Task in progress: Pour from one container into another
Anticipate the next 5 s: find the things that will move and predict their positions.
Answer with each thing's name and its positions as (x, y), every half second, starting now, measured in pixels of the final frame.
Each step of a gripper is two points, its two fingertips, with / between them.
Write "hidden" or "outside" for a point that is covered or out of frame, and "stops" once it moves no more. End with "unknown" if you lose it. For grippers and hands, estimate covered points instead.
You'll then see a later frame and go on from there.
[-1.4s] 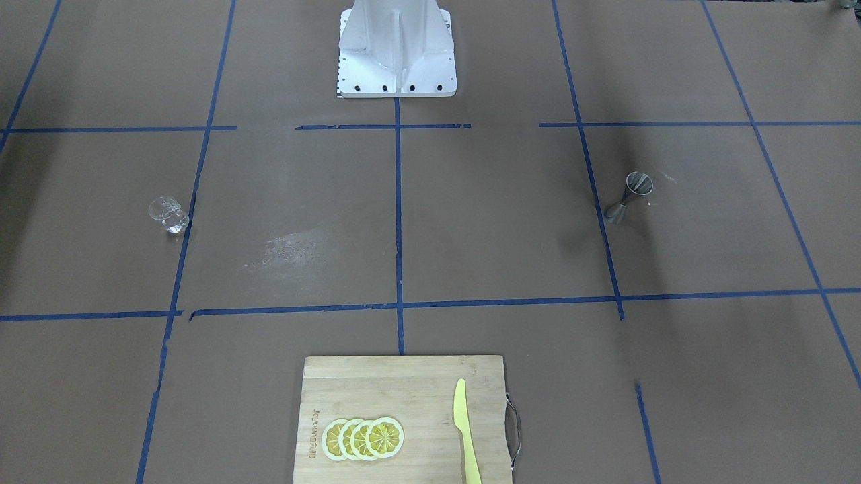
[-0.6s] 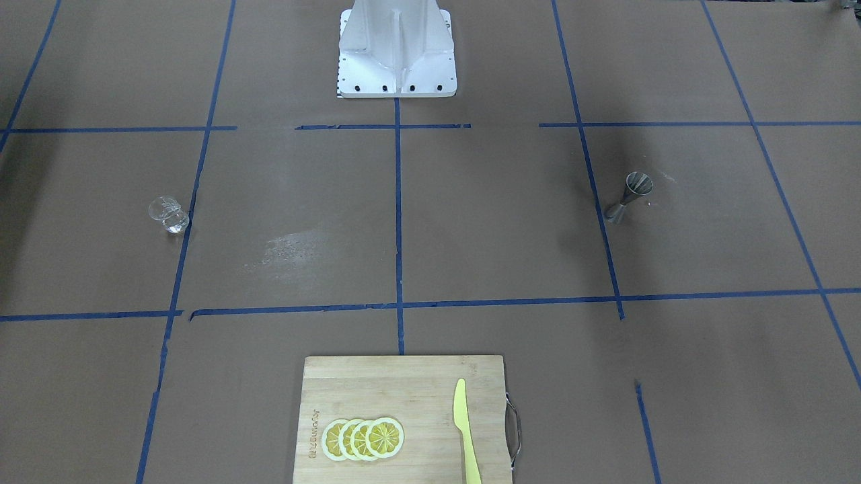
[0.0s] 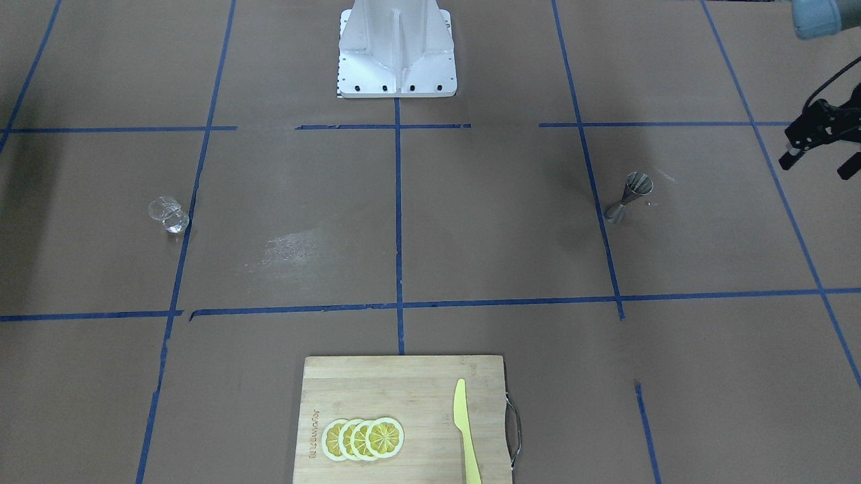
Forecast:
robot's left gripper: (841, 177)/(786, 168) (728, 145)/(678, 140) (654, 143)/(610, 143) (639, 149)/(597, 155) (648, 168)/(607, 176) (648, 185)/(607, 195) (643, 198)/(604, 210) (647, 204)/(612, 215) (645, 207)/(618, 216) (640, 210)/(623, 216) (635, 210)/(626, 213)
robot's right gripper: outside outside outside (19, 159)/outside (65, 129)/(8, 132) (88, 109)/(34, 111) (101, 111)/(48, 112) stops

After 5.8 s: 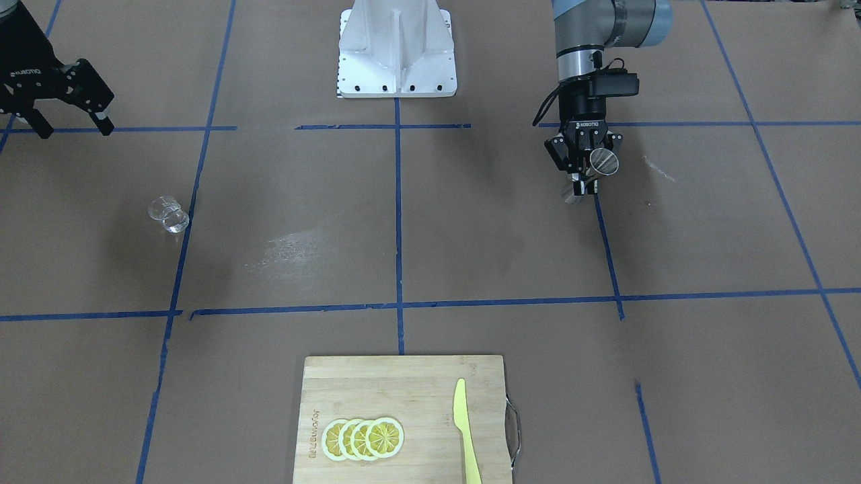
steel double-cone jigger: (593, 173) (577, 172) (567, 176) (565, 180) (565, 182) (565, 184) stops
robot's left gripper: (594, 196)/(583, 197) (574, 192)/(562, 191) (564, 201)/(552, 200) (561, 202)/(548, 201) (562, 204)/(549, 203) (563, 207)/(550, 206) (564, 210)/(552, 209) stops
robot's right gripper: (108, 133)/(51, 135) (129, 150)/(73, 156) (166, 159)/(112, 164) (165, 182)/(113, 186) (176, 195)/(124, 198) (185, 196)/(134, 199) (197, 204)/(147, 207) (195, 207)/(148, 211) (195, 212)/(147, 216) (195, 221)/(146, 225) (193, 224)/(145, 228)

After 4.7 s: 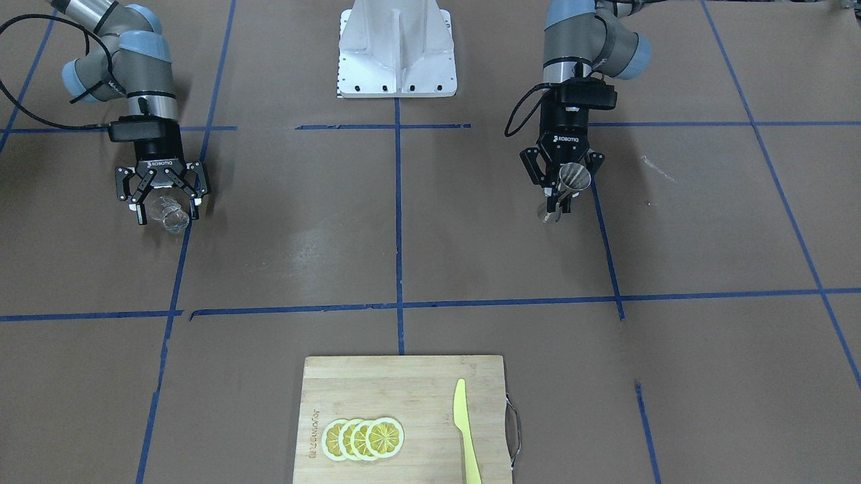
small clear glass cup: (170, 214) (170, 214) (170, 214) (170, 214) (170, 214) (170, 214) (179, 213) (197, 212) (215, 210) (253, 211) (280, 203)
steel double-cone jigger: (566, 190) (566, 190) (566, 190) (566, 190) (567, 191) (567, 191) (552, 191) (517, 191) (483, 191) (445, 183) (418, 178)
robot's left gripper: (565, 213)/(553, 213) (565, 214)/(552, 213) (565, 214)/(552, 213) (564, 214)/(552, 213) (566, 215)/(554, 214) (566, 215)/(554, 214) (566, 215)/(554, 214) (549, 216)/(536, 215) (489, 217)/(476, 216) (444, 206)/(432, 203) (419, 198)/(408, 193)
robot's right gripper: (195, 222)/(146, 226) (192, 224)/(145, 228) (192, 223)/(145, 228) (193, 223)/(146, 227) (196, 221)/(150, 226) (189, 225)/(159, 229) (191, 221)/(163, 224) (201, 214)/(172, 220) (222, 221)/(192, 229) (282, 224)/(253, 234) (295, 222)/(266, 232)

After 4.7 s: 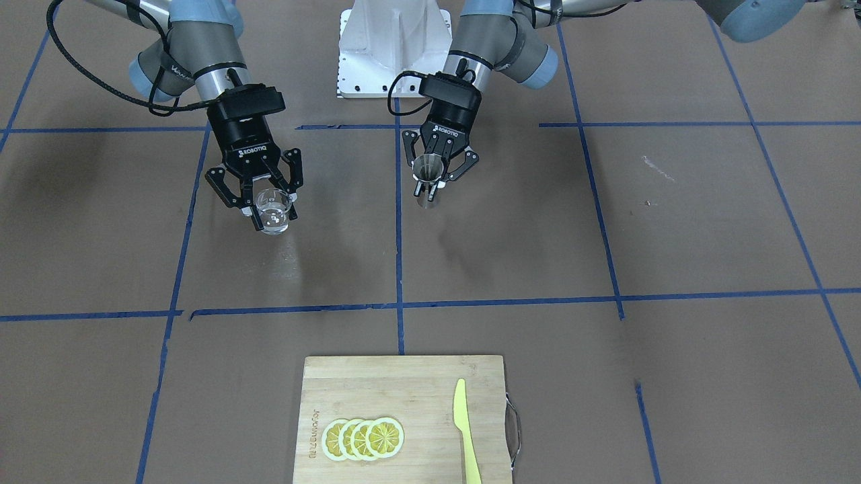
small clear glass cup: (273, 211) (284, 198) (296, 184) (302, 176) (302, 174) (303, 172) (308, 170) (311, 166) (313, 163) (317, 158) (318, 155)
steel double-cone jigger: (428, 177) (410, 179) (392, 180) (378, 181) (369, 182) (359, 183) stops
robot's left gripper: (429, 201)/(418, 197) (412, 196)/(401, 191) (392, 201)/(382, 196) (376, 207)/(367, 201) (365, 207)/(356, 202) (361, 206)/(351, 200) stops
robot's right gripper: (292, 223)/(262, 233) (301, 219)/(272, 229) (316, 198)/(287, 208) (315, 185)/(287, 194) (316, 184)/(290, 191) (316, 188)/(293, 193) (321, 186)/(301, 190) (325, 183)/(307, 187) (326, 180)/(310, 181) (329, 173)/(315, 172) (327, 173)/(315, 170)

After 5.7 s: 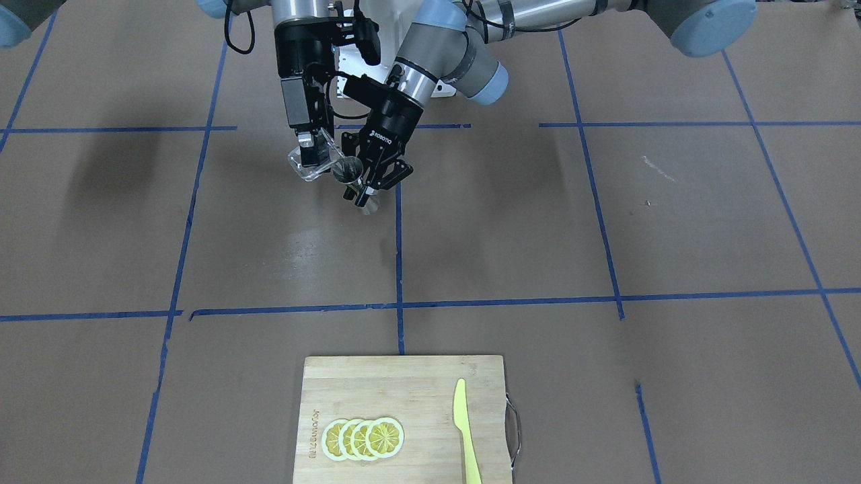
small clear glass cup: (316, 156) (316, 157) (316, 159) (316, 157) (324, 150) (322, 148) (319, 146) (311, 146) (271, 156) (232, 166) (195, 176)
steel double-cone jigger: (355, 183) (355, 183) (355, 183) (355, 184) (354, 184) (353, 182) (352, 181) (354, 179) (392, 180) (430, 182) (482, 190)
robot's left gripper: (358, 205)/(348, 200) (358, 205)/(348, 200) (358, 206)/(349, 200) (359, 207)/(349, 201) (356, 206)/(347, 200) (355, 205)/(346, 199) (354, 203)/(344, 197) (352, 202)/(343, 196) (360, 198)/(350, 192) (400, 195)/(390, 189) (477, 217)/(464, 212)
robot's right gripper: (322, 176)/(312, 170) (323, 181)/(313, 174) (323, 179)/(313, 172) (324, 177)/(314, 170) (332, 172)/(320, 164) (336, 168)/(319, 161) (331, 170)/(307, 163) (326, 166)/(292, 162) (296, 169)/(255, 169) (251, 177)/(210, 179) (209, 199)/(174, 199)

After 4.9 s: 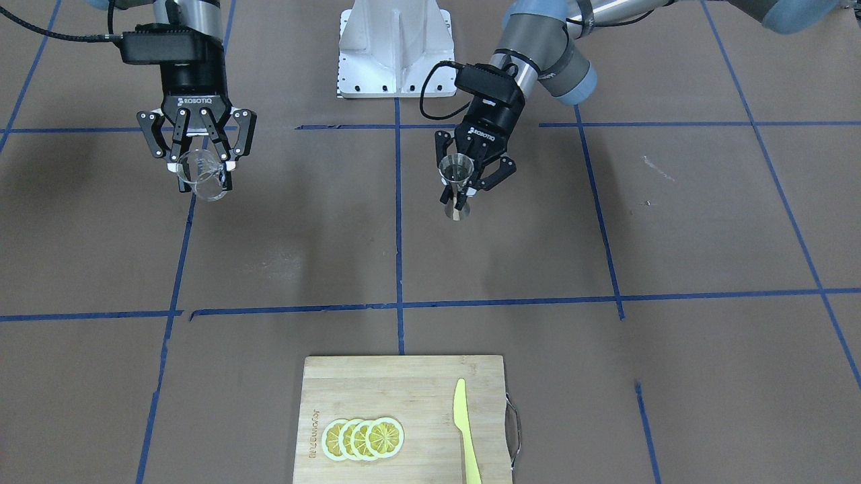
small clear glass cup: (204, 173) (173, 183) (151, 193) (134, 203) (121, 212) (128, 212) (135, 211) (140, 211) stops
steel double-cone jigger: (456, 183) (544, 206) (607, 213) (656, 210) (697, 207) (676, 206) (654, 205) (639, 205) stops
robot's left gripper: (453, 208)/(441, 203) (543, 235)/(530, 232) (615, 241)/(602, 238) (676, 229)/(663, 228) (698, 228)/(686, 229) (661, 222)/(650, 222) (643, 224)/(632, 224) (642, 224)/(628, 225) (641, 224)/(624, 225) (641, 223)/(621, 224) (646, 222)/(615, 222)
robot's right gripper: (225, 193)/(188, 194) (190, 205)/(159, 203) (158, 217)/(129, 215) (134, 228)/(104, 227) (136, 231)/(106, 230) (143, 234)/(113, 234) (152, 230)/(123, 231) stops

